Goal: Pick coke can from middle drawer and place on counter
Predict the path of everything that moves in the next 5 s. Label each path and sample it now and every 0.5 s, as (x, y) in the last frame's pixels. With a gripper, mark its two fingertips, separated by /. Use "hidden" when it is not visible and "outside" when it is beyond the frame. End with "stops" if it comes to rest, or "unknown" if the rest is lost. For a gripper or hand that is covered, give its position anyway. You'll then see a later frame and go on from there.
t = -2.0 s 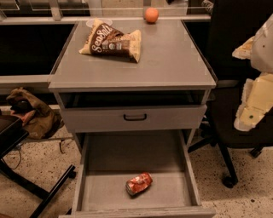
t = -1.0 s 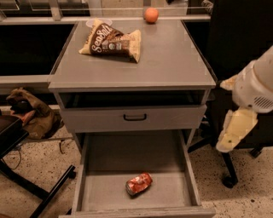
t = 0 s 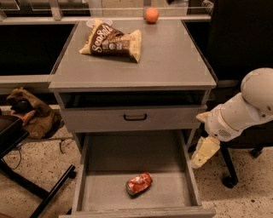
robot gripper with yellow fingers: (197, 117)/(194, 166) (186, 128)/(181, 173) (173, 138)/(167, 179) (168, 144)/(162, 184) (166, 147)/(161, 186) (160, 157)/(154, 195) (150, 163)/(145, 201) (149, 164)/(144, 201) (144, 165)/(140, 203) (139, 166)/(136, 205) (134, 166)/(132, 205)

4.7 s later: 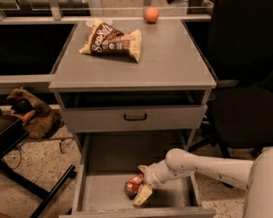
robot gripper with yellow fingers: (138, 166)/(136, 205) (132, 166)/(131, 205) (127, 168)/(126, 203) (122, 171)/(123, 200) (121, 175)/(122, 196) (121, 167)/(125, 201) (119, 163)/(128, 201) (119, 165)/(128, 202) (118, 171)/(125, 199) (118, 179)/(121, 193) (119, 183)/(120, 189)

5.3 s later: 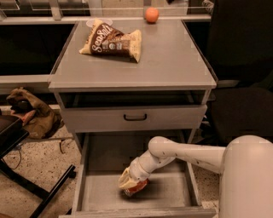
robot gripper with yellow fingers: (119, 183)/(120, 187) (119, 183)/(121, 188) (119, 184)/(121, 188) (118, 173)/(124, 198) (121, 162)/(130, 202) (122, 163)/(132, 203) (123, 163)/(134, 204) (123, 164)/(133, 205) (123, 164)/(132, 206) (125, 165)/(133, 207) (128, 165)/(134, 207)

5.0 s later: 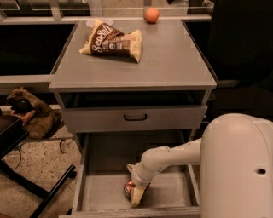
red coke can: (137, 187) (137, 187) (137, 187) (137, 184) (136, 173) (143, 161) (145, 154) (140, 147) (127, 131) (118, 120) (120, 98)
robot gripper with yellow fingers: (128, 165)/(134, 207) (128, 169)/(134, 206) (127, 178)/(131, 201) (127, 176)/(130, 196) (125, 166)/(127, 184) (132, 152)/(133, 171) (134, 146)/(136, 165) (128, 138)/(129, 159) (113, 122)/(116, 145) (103, 110)/(106, 136) (105, 88)/(109, 115)

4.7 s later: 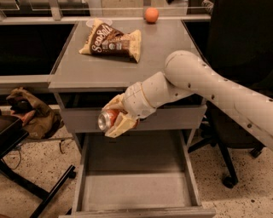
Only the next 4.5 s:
red coke can: (118, 120) (121, 87) (128, 59) (135, 59) (139, 59) (136, 60) (133, 63) (131, 64) stops
robot gripper with yellow fingers: (103, 110)/(106, 135) (106, 77)/(110, 104) (114, 48)/(119, 77) (122, 48)/(124, 73) (125, 49)/(127, 73) (122, 50)/(124, 74) (120, 53)/(120, 75) (118, 54)/(118, 77) (118, 54)/(118, 77) (118, 51)/(118, 75)

